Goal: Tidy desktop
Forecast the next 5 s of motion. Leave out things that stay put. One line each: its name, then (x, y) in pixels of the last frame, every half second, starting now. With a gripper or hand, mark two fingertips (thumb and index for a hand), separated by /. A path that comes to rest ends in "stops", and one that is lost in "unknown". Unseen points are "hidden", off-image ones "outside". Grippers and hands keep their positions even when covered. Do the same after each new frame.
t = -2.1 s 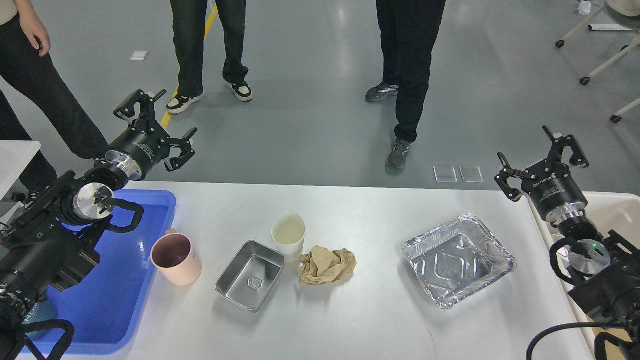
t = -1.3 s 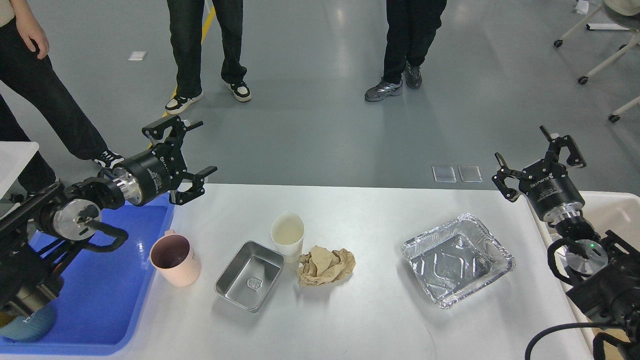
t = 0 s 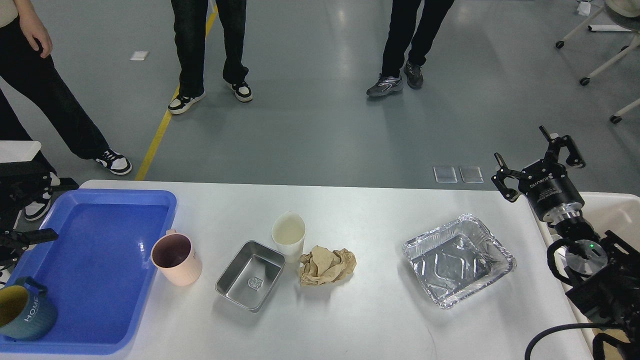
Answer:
pink HOME mug: (176, 258) (176, 258) (176, 258) (176, 258) (176, 258) (187, 254) (154, 242) (38, 223) (52, 252) (67, 282) (88, 295)
human hand: (38, 49)/(43, 57) (38, 49)/(43, 57) (38, 48)/(43, 56) (48, 37)/(54, 45) outside outside outside outside outside outside outside
robot's left gripper: (83, 188)/(64, 234) (114, 221)/(90, 257) (168, 237)/(143, 266) (162, 252)/(140, 275) (164, 260)/(151, 274) (166, 267)/(166, 267) (138, 251)/(138, 251) outside (9, 246)/(9, 246) (37, 282)/(37, 282) (64, 298)/(61, 299)

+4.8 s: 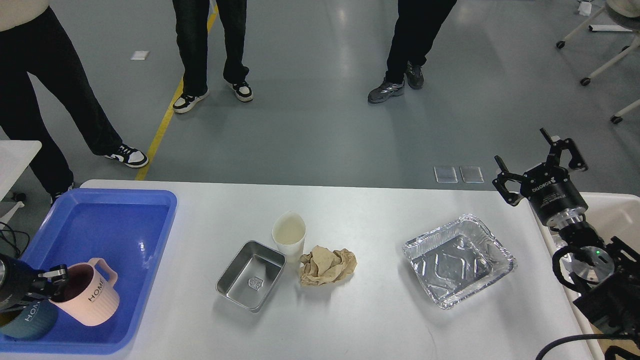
pink HOME mug: (85, 293) (92, 299) (93, 304) stops
robot's left gripper: (57, 295)/(57, 295) (74, 295)/(53, 305) (81, 261)/(36, 284) (118, 102)/(95, 139) (178, 146)/(163, 181) (142, 101)/(148, 145) (122, 146)/(115, 189) (56, 149)/(31, 192) (68, 162)/(46, 205) (95, 187)/(73, 226) (196, 234)/(163, 257)

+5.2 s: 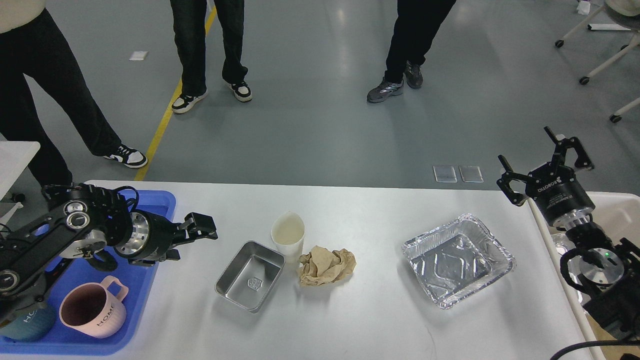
small stainless steel tray: (250, 276) (250, 276) (250, 276) (250, 276) (237, 256) (198, 194) (79, 148) (49, 201) (60, 218) (83, 218) (99, 227)
robot's left gripper: (211, 234)/(177, 253) (230, 249)/(198, 255) (242, 260)/(215, 260) (239, 266)/(225, 265) (225, 266)/(225, 266) (189, 195)/(189, 195) (24, 139)/(24, 139) (15, 210)/(15, 210) (28, 242)/(27, 242) (60, 233)/(58, 234) (77, 227)/(62, 239)

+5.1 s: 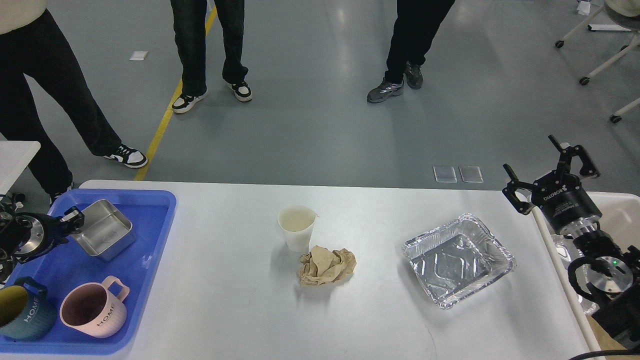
robot's left gripper: (77, 226)/(57, 241) (89, 125)/(72, 160) (96, 139)/(77, 171) (183, 105)/(188, 142) (244, 130)/(259, 167) (204, 127)/(228, 160) (200, 128)/(224, 161) (205, 127)/(230, 159) (208, 128)/(234, 159) (209, 134)/(234, 165) (200, 148)/(225, 178)
robot's right gripper: (545, 133)/(505, 160) (544, 131)/(503, 158) (538, 132)/(498, 158) (541, 133)/(501, 159) (547, 134)/(506, 160) (546, 135)/(506, 161) (536, 135)/(499, 164) (545, 172)/(571, 197) (625, 195)/outside (607, 202)/outside (504, 228)/(540, 232)

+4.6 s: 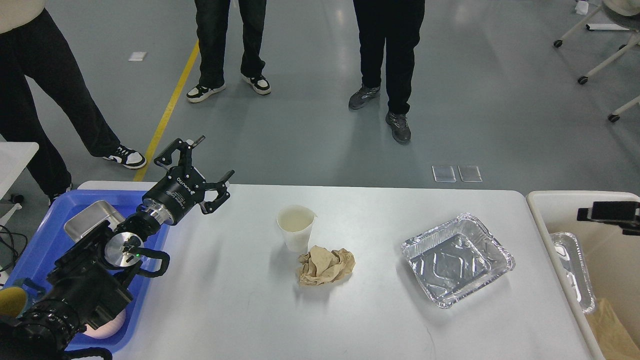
aluminium foil tray: (459, 260) (459, 260) (459, 259) (457, 256) (448, 229) (456, 197) (460, 189) (438, 178) (417, 173) (412, 175) (408, 177)
robot's left gripper: (207, 138)/(233, 169) (197, 152)/(223, 182) (194, 160)/(220, 189) (194, 161)/(220, 190) (194, 162)/(220, 191) (193, 161)/(220, 190) (196, 157)/(222, 187) (192, 155)/(219, 185) (174, 146)/(201, 177) stops
robot's right gripper: (579, 210)/(621, 223) (492, 229)/(527, 232) (475, 235)/(510, 232) (481, 241)/(496, 239) (484, 238)/(484, 238) (481, 201)/(481, 201) (511, 172)/(511, 172) (486, 139)/(486, 139) (458, 167)/(458, 167) (435, 175)/(435, 175) (439, 192)/(439, 192)

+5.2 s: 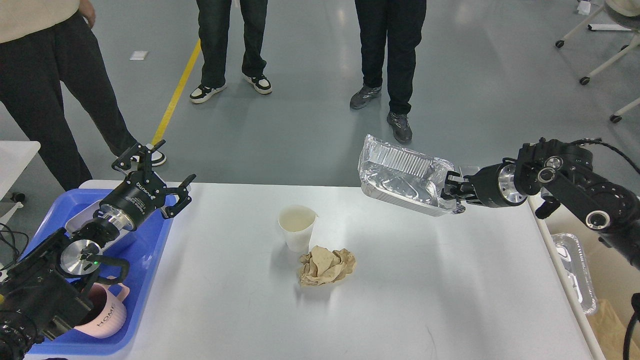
white paper cup: (297, 228) (297, 228) (297, 228) (297, 228) (297, 228) (297, 228) (297, 228) (297, 228) (297, 228) (294, 229) (199, 111)
robot's left gripper: (168, 143)/(195, 174) (168, 147)/(192, 180) (141, 113)/(141, 157) (25, 152)/outside (43, 156)/(13, 194) (185, 186)/(153, 206) (271, 200)/(238, 212) (289, 211)/(260, 221) (290, 226)/(277, 230) (282, 231)/(282, 231) (192, 122)/(191, 122)

